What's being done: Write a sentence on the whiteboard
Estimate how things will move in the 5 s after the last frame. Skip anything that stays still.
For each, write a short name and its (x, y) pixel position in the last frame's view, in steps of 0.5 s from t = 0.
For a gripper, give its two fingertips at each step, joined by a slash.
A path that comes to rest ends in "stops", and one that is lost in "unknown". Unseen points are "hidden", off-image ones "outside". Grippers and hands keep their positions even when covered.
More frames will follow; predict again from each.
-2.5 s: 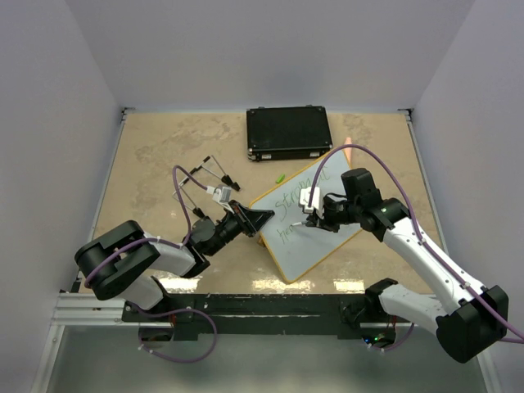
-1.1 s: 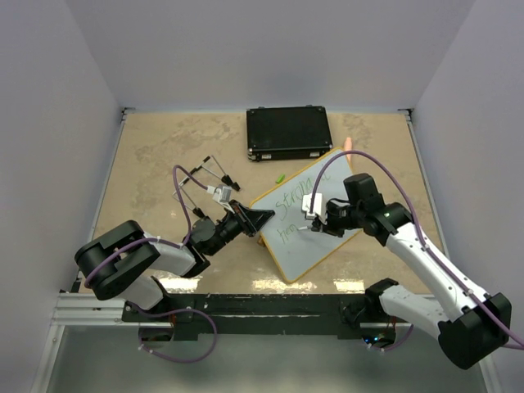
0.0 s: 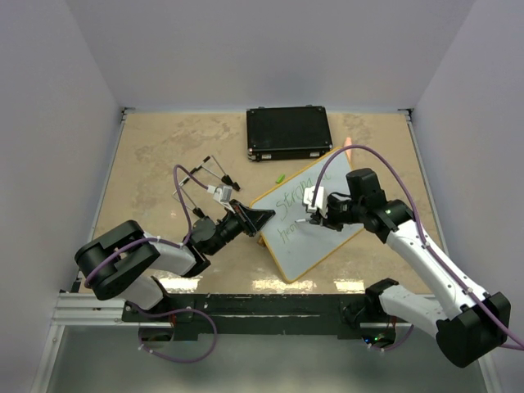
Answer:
white marker pen: (313, 219) (314, 222) (315, 224) (317, 224) (319, 220) (321, 215) (323, 210) (325, 208) (326, 209) (323, 214) (319, 217)
robot's right gripper: (311, 220)/(312, 217) (313, 225)/(314, 223) (313, 226)/(313, 223) (312, 223)/(313, 221) (314, 216)/(315, 213) (317, 216)/(318, 214) (321, 209)/(322, 207) (323, 208)/(323, 205) (324, 208)/(325, 206) (321, 214)/(321, 211) (317, 217)/(317, 214)

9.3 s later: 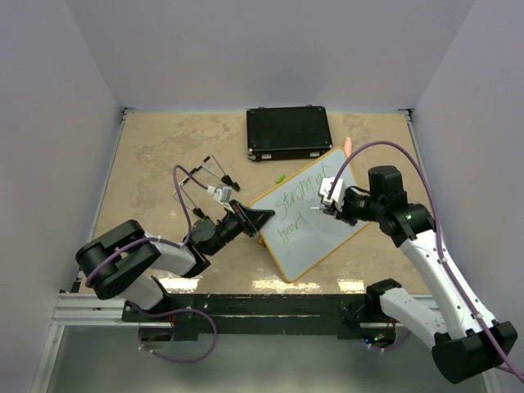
robot's right gripper: (325, 209)/(326, 206) (328, 212)/(329, 210) (340, 210)/(341, 208) (334, 212)/(335, 210) (332, 213)/(332, 210) (328, 210)/(328, 208) (326, 209)/(327, 207) (328, 210)/(329, 208) (327, 209)/(328, 206) (324, 212)/(325, 209) (324, 214)/(325, 212)

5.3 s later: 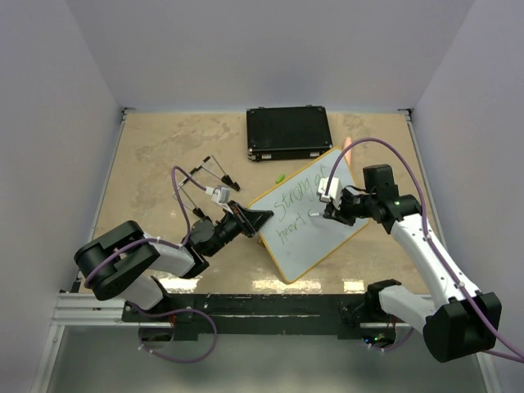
white marker pen: (327, 214) (328, 214) (330, 210) (330, 209) (330, 210) (332, 213) (332, 208) (330, 202) (329, 201) (331, 206) (334, 210)
robot's right gripper: (325, 214)/(326, 211) (326, 213)/(327, 211) (327, 209)/(328, 207) (327, 208)/(328, 206) (328, 209)/(328, 207) (329, 214)/(330, 211) (329, 208)/(330, 205) (326, 199)/(327, 196) (326, 201)/(327, 198) (329, 206)/(329, 204) (331, 212)/(332, 210)

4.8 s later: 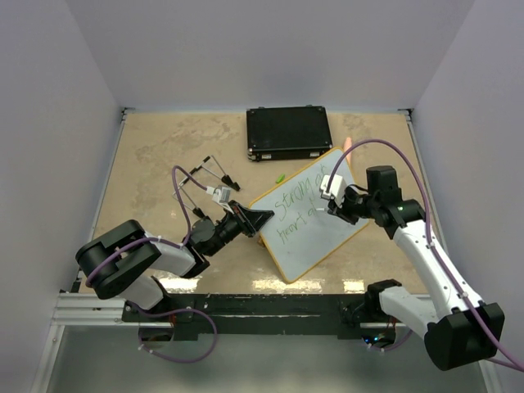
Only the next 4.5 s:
white marker pen: (333, 210) (334, 211) (332, 210) (332, 206) (332, 209) (334, 211) (335, 201) (335, 197) (334, 201) (333, 205)
robot's right gripper: (330, 210)/(331, 207) (332, 212)/(333, 210) (329, 210)/(330, 208) (328, 206)/(329, 204) (329, 209)/(330, 206) (331, 213)/(332, 210) (333, 207)/(334, 205) (333, 196)/(334, 193) (334, 203)/(335, 201) (332, 207)/(333, 205)

